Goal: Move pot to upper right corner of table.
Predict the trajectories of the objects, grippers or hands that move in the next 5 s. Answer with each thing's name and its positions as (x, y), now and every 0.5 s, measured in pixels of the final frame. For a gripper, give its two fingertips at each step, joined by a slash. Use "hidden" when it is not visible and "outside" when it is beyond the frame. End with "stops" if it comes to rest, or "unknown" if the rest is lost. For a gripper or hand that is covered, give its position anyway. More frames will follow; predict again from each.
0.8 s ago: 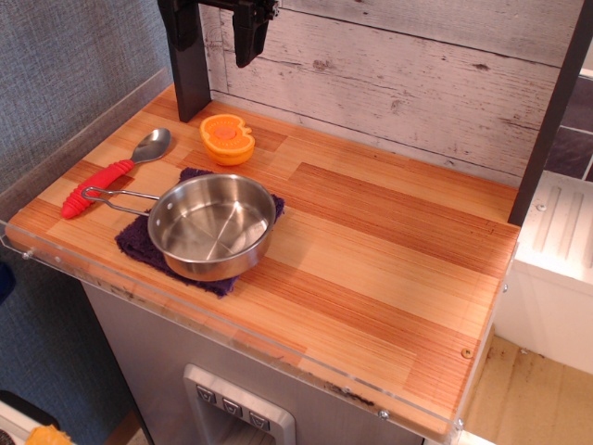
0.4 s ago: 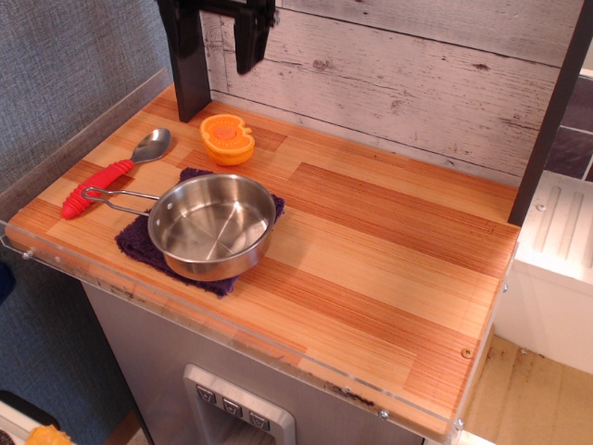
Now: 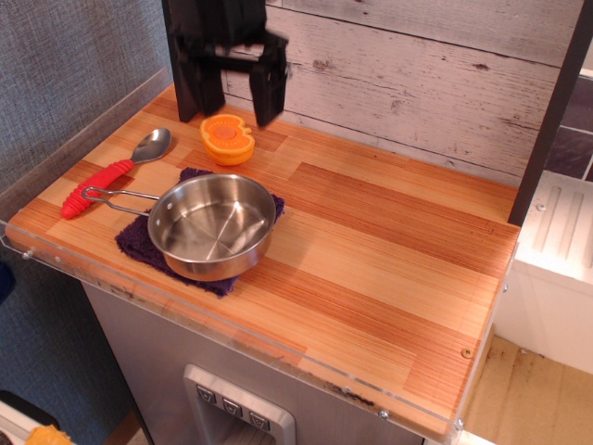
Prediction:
small steel pot with wire handle: (209, 226) (209, 226) (209, 226) (209, 226) (211, 225) (216, 215) (267, 206) (329, 198) (391, 190) (389, 195) (389, 195)
black robot gripper: (209, 114)/(264, 125) (216, 157)/(275, 176) (232, 197)/(290, 223) (244, 233)/(302, 266) (249, 246)/(280, 267) (249, 235)/(265, 252) (298, 227)/(314, 244) (361, 223)/(375, 239) (424, 219)/(437, 235) (413, 223)/(450, 240) (389, 152)/(442, 165)

